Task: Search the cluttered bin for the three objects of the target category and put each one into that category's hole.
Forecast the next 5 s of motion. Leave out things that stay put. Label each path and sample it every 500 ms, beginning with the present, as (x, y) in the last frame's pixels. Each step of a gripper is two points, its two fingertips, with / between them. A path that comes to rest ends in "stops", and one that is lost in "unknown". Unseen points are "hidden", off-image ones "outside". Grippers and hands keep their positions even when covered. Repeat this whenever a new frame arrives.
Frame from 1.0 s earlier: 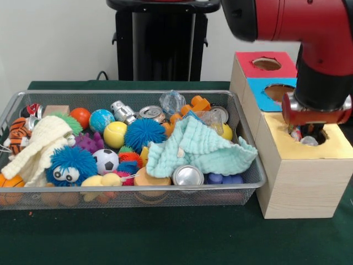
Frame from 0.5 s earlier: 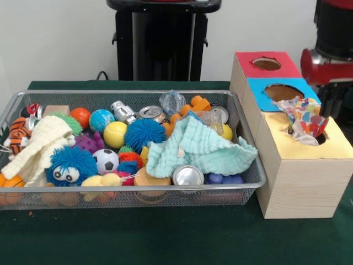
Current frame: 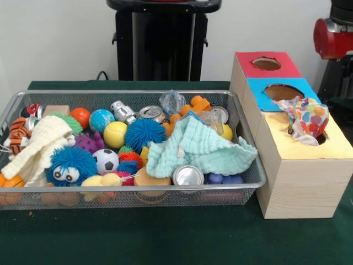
gripper: (341, 99)/(341, 99) (331, 97)/(331, 97) (314, 93)/(314, 93) (310, 94)/(310, 94) (301, 99)/(301, 99) (295, 107)/(295, 107) (299, 108)/(299, 108) (303, 109)/(303, 109) (297, 116)/(297, 116) (292, 119)/(292, 119) (293, 121)/(293, 121)

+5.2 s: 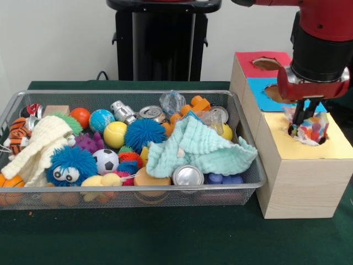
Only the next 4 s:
crumpled polka-dot paper: (308, 126) (316, 136) (313, 138) (308, 145) (305, 150) (306, 150) (306, 140) (306, 138) (306, 137)
gripper: (297, 125)/(297, 125) (309, 138)/(309, 138) (308, 143)/(308, 143) (299, 151)/(299, 151) (292, 160)/(292, 160) (291, 161)/(291, 161) (294, 146)/(294, 146) (312, 115)/(312, 115) (337, 91)/(337, 91)

